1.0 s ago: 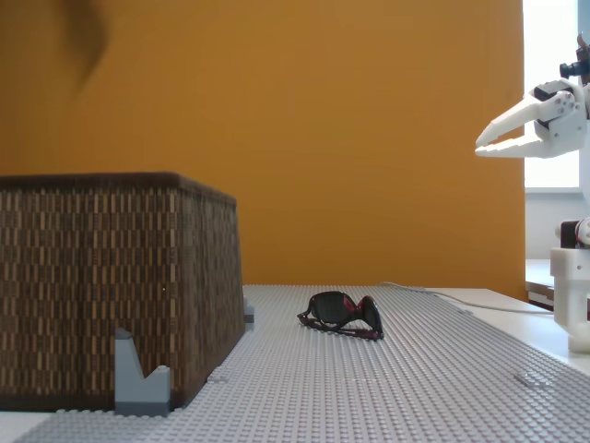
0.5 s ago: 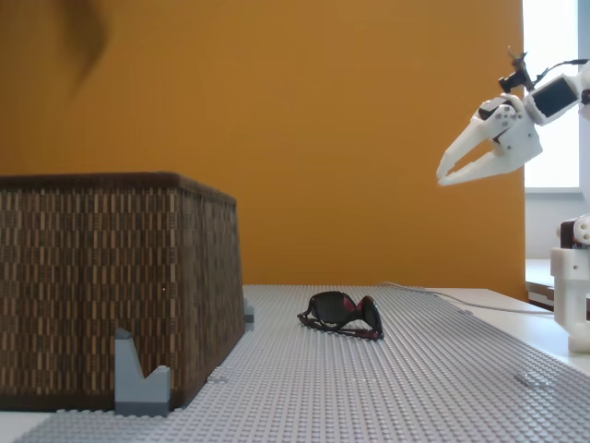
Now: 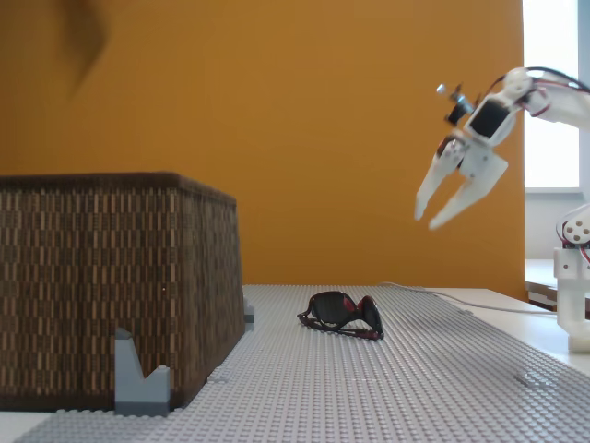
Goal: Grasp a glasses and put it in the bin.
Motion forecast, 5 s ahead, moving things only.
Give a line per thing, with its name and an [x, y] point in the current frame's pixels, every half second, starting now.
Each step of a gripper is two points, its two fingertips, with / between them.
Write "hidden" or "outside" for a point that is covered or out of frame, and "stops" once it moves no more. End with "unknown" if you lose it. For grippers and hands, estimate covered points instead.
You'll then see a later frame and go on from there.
black and red sunglasses: [341, 315] [341, 315] [341, 315] [343, 309] [324, 281] [304, 177] [251, 126] hidden hidden hidden hidden
gripper: [426, 231]/[416, 225] [428, 284]/[404, 279] [380, 298]/[358, 290] [371, 310]/[359, 304] [354, 295]/[354, 295] [328, 193]/[328, 193] [273, 131]/[273, 131] [242, 189]/[242, 188] [213, 126]/[211, 106] [253, 121]/[246, 91] [419, 174]/[402, 145]

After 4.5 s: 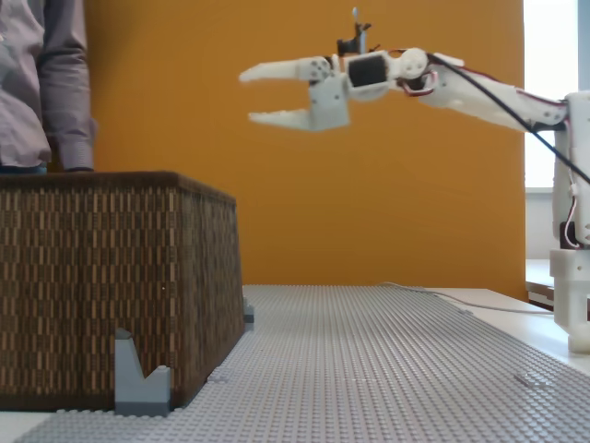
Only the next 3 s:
gripper: [253, 121]/[246, 91] [419, 174]/[402, 145] [447, 193]/[432, 168] [437, 171]/[437, 171] [439, 172]/[439, 172] [440, 178]/[440, 178] [444, 187]/[444, 187]

